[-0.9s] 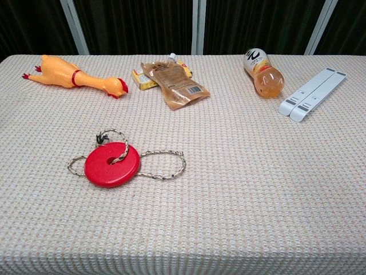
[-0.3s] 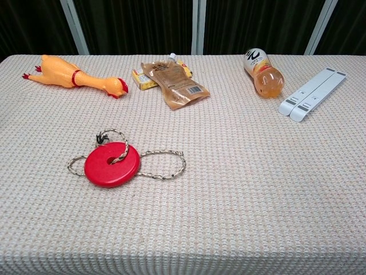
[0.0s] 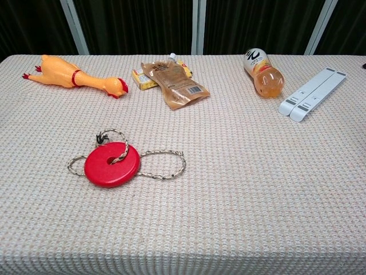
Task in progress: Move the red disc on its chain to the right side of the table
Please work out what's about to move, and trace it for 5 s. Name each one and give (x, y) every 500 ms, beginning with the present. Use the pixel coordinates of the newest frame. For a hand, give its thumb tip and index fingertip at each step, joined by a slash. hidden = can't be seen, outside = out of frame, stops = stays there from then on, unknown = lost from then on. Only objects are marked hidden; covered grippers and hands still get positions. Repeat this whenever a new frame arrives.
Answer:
red disc with rope loop: (113, 164) (113, 164) (113, 164) (113, 164) (114, 164) (142, 163) (154, 162) (179, 157) (193, 154) (258, 149) (318, 147)
right robot hand: outside (282, 158)/(220, 108) (223, 183)/(160, 142) (218, 190)/(158, 155) (222, 188)/(165, 154) (222, 175)/(169, 142) (223, 158)/(202, 150) (254, 129)/(245, 126) (327, 112)/(326, 111) outside outside

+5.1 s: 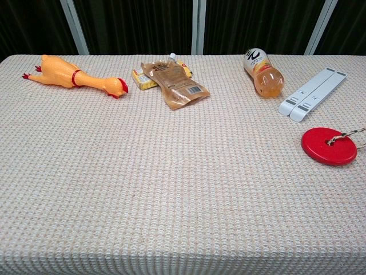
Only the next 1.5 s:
robot's right hand: outside outside (321, 50) (358, 59)

